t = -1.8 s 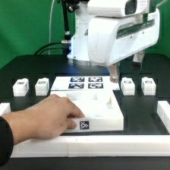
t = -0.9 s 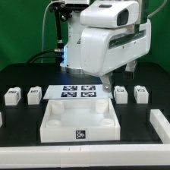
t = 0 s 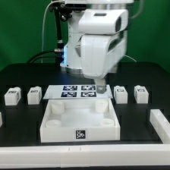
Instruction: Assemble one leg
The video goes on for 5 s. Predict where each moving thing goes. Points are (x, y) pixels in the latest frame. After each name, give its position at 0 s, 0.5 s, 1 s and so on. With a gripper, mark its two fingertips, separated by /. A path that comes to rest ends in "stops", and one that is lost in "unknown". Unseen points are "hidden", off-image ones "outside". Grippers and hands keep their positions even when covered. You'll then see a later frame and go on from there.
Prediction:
white square tabletop: (80, 120) (80, 120) (81, 121) (83, 122) (91, 123) (105, 126) (124, 129) stops
robot gripper: (101, 93)/(112, 80) (79, 107)/(81, 92) (79, 107)/(80, 97) (78, 108)/(79, 103) (86, 110)/(86, 106) (99, 112)/(99, 108) (116, 117)/(115, 113) (114, 121)/(114, 109) (114, 126)/(113, 106) (119, 110)/(122, 94) (124, 95)/(131, 82)

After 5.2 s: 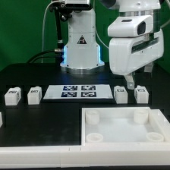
white table leg with tags: (141, 94) (141, 94) (141, 94) (141, 94) (141, 94) (141, 94) (141, 94) (145, 94) (145, 94) (143, 79) (146, 73)
robot gripper: (131, 89)/(147, 79) (125, 92)/(156, 83) (133, 90)/(168, 86) (130, 88)/(165, 86) (132, 90)/(165, 88) (132, 93)/(164, 91) (131, 98)/(163, 97) (137, 97)/(154, 96) (138, 97)/(152, 96) (136, 82)/(152, 80) (138, 73)/(156, 71)

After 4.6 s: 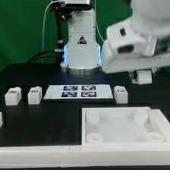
white table leg with tags: (142, 76) (147, 72) (151, 69) (151, 68) (154, 60) (161, 46) (161, 59) (164, 96) (158, 105) (157, 117) (157, 120)
robot gripper: (135, 79)/(151, 77) (139, 72)/(157, 69) (142, 65)/(162, 62) (142, 64)/(162, 61) (145, 54)/(165, 51) (151, 37)/(168, 33) (152, 51)/(168, 47) (155, 89)/(168, 85) (148, 98)/(168, 94) (146, 110)/(168, 106) (146, 113)/(168, 109)

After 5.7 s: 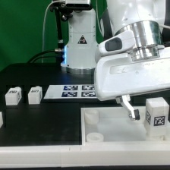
robot gripper: (137, 116)/(168, 109) (140, 105)/(168, 98) (139, 103)/(168, 96) (136, 112)/(168, 105) (144, 113)/(168, 108) (147, 112)/(168, 112) (146, 110)/(164, 116) (144, 109)/(164, 118) (139, 110)/(168, 119) (140, 112)/(168, 117) (143, 115)/(167, 115)

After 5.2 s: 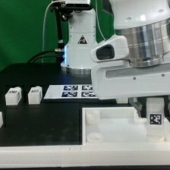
robot gripper: (144, 116)/(166, 114) (145, 112)/(161, 118) (147, 110)/(160, 121) (141, 110)/(168, 120) (142, 113)/(168, 118) (143, 116)/(165, 115) (145, 113)/(162, 119) (147, 111)/(163, 123) (145, 112)/(167, 124) (145, 113)/(168, 121) (145, 115)/(168, 118)

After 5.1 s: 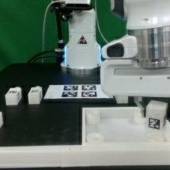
robot gripper: (146, 116)/(168, 117) (147, 112)/(167, 119) (149, 111)/(167, 122) (142, 112)/(168, 120) (142, 116)/(168, 117) (144, 118)/(166, 117) (144, 115)/(163, 122) (153, 114)/(158, 126) (148, 116)/(162, 123) (143, 117)/(166, 121) (138, 119)/(168, 118)

